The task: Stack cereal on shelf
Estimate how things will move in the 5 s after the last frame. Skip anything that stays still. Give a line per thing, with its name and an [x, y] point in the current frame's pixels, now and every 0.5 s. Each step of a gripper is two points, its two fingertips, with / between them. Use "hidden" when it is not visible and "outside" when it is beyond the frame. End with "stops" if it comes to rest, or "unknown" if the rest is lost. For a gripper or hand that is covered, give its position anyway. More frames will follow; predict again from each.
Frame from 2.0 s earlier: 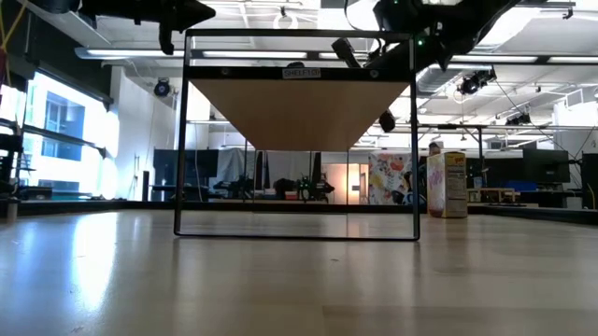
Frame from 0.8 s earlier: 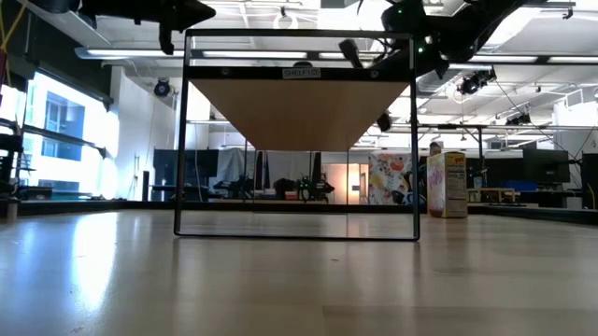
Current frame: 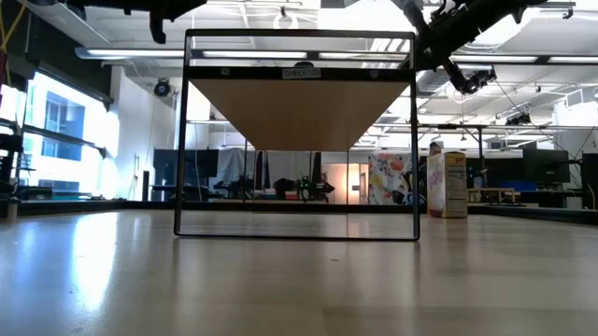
yellow and pink cereal box: [447, 185] [447, 185] [447, 185] [447, 185] [447, 185] [447, 185] [414, 87] [383, 14] [357, 35] [345, 62] [339, 72]
robot's right gripper: [395, 74]/[395, 74] [397, 76]/[401, 80] [403, 98]/[428, 102] [417, 151]/[449, 153] [428, 168]/[463, 169] [433, 176]/[457, 179] [433, 122]/[443, 123] outside [359, 11]/[369, 19] [340, 49]/[353, 54] [343, 56]/[356, 60]

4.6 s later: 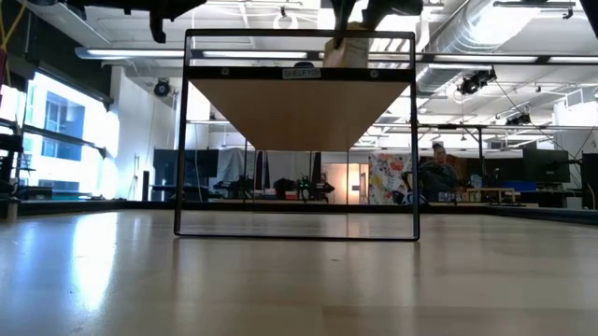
yellow and pink cereal box: [343, 67] [338, 73] [334, 77] [332, 79] [328, 82] [325, 83] stops
robot's left gripper: outside outside outside outside outside [207, 4]/[207, 4] [207, 4]/[207, 4] [207, 4]/[207, 4] [207, 5]/[207, 4] [209, 0]/outside outside
robot's right gripper: [340, 50]/[353, 54] [342, 59]/[355, 63] [329, 56]/[342, 61] [326, 55]/[346, 62] [314, 46]/[342, 57] [313, 14]/[337, 29] [395, 42]/[397, 43] [353, 81]/[353, 81] [341, 94]/[341, 94] [341, 106]/[341, 106] [337, 102]/[337, 102]

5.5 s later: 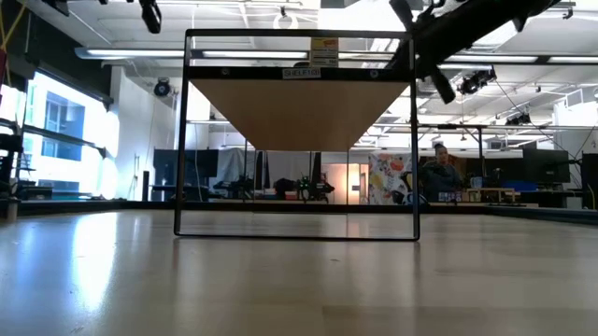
robot's right gripper: [373, 82]/[373, 82] [387, 86]/[387, 86] [399, 90]/[399, 90] [407, 79]/[407, 79] [408, 81]/[408, 81] [410, 85]/[410, 85] [413, 89]/[413, 89] [414, 91]/[414, 91] stops

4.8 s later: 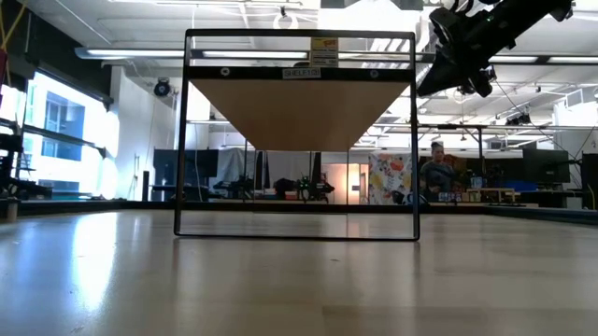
yellow Corn Pops cereal box: hidden hidden [62, 37] [100, 39] [164, 42] [227, 44] [244, 54] [243, 58] [244, 59] [249, 58] [254, 58]
robot's left gripper: outside outside outside outside [217, 9]/outside [222, 34]/[234, 19] [228, 49]/[242, 36] [226, 53]/[240, 39] [227, 59]/[245, 41] [236, 55]/[255, 34] [244, 46]/[262, 23]

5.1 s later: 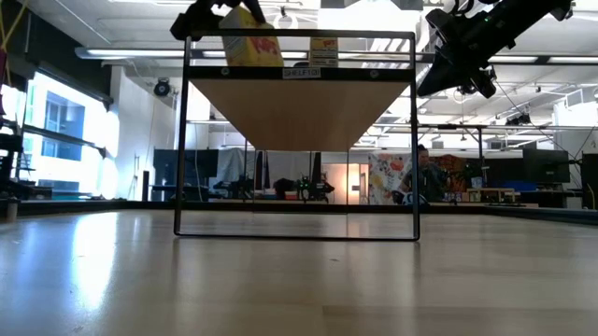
yellow Corn Pops cereal box: [255, 58] [255, 64] [254, 70] [255, 72] [258, 72] [261, 72] [261, 72] [262, 72] [264, 73] [272, 79] [274, 79]
robot's left gripper: [244, 46]/[262, 24] [243, 51]/[262, 31] [242, 54]/[262, 35] [248, 57]/[267, 39] [246, 50]/[264, 32] outside [236, 31]/[236, 31] [252, 67]/[252, 67] [256, 69]/[256, 69] [269, 68]/[269, 68] [276, 63]/[276, 63]

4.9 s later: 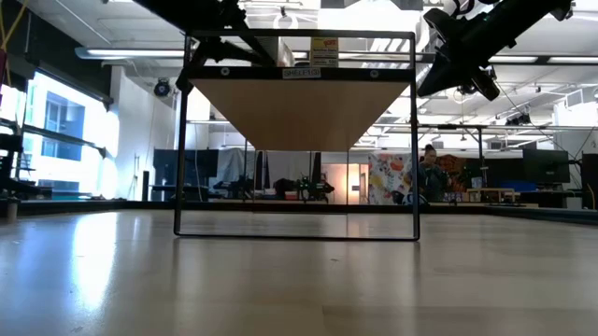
robot's left gripper: [275, 64]/[275, 64] outside outside outside outside outside outside outside outside outside outside
robot's right gripper: [417, 94]/[417, 94] [404, 28]/[404, 28] outside outside outside outside outside outside outside outside outside

